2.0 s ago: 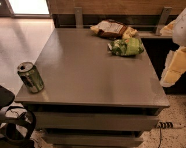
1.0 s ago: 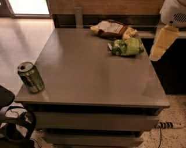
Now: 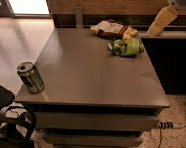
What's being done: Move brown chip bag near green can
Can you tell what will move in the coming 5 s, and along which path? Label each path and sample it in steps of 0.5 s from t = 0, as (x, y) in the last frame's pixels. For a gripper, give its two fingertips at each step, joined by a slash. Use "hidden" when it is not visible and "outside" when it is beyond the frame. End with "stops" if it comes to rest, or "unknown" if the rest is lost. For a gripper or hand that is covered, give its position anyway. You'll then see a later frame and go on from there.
robot gripper: (150, 35)/(156, 20) (134, 32)/(141, 19) (124, 31)/(130, 19) (117, 31)/(124, 20) (114, 32)/(120, 21) (111, 34)/(116, 23) (109, 37)/(114, 25) (108, 39)/(113, 27) (108, 39)/(113, 28) (109, 38)/(112, 30) (110, 36)/(112, 31)

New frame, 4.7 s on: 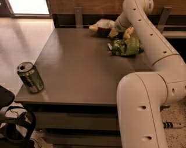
brown chip bag: (112, 29) (112, 29) (112, 29) (114, 25) (117, 20) (123, 15) (131, 7) (131, 10) (127, 17) (118, 29) (112, 37)
robot gripper: (110, 36)/(112, 31) (110, 36)/(112, 31) (110, 35)/(112, 31) (113, 29)/(115, 25) (117, 24)/(118, 20) (122, 18)/(123, 14) (129, 11)/(130, 6) (129, 14)/(130, 8) (125, 22)/(126, 15) (117, 36)/(118, 29) (112, 43)/(112, 35)

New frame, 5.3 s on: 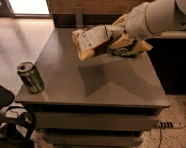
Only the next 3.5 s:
brown chip bag: (108, 42) (103, 46) (95, 52) (88, 58) (82, 62) (77, 65) (71, 69) (71, 68)
robot gripper: (109, 47)/(109, 39) (103, 52)/(104, 43) (96, 57)/(96, 49) (89, 62)/(89, 54) (84, 65)/(84, 57) (79, 68)/(79, 60) (74, 70)/(73, 63) (74, 70)/(73, 62)

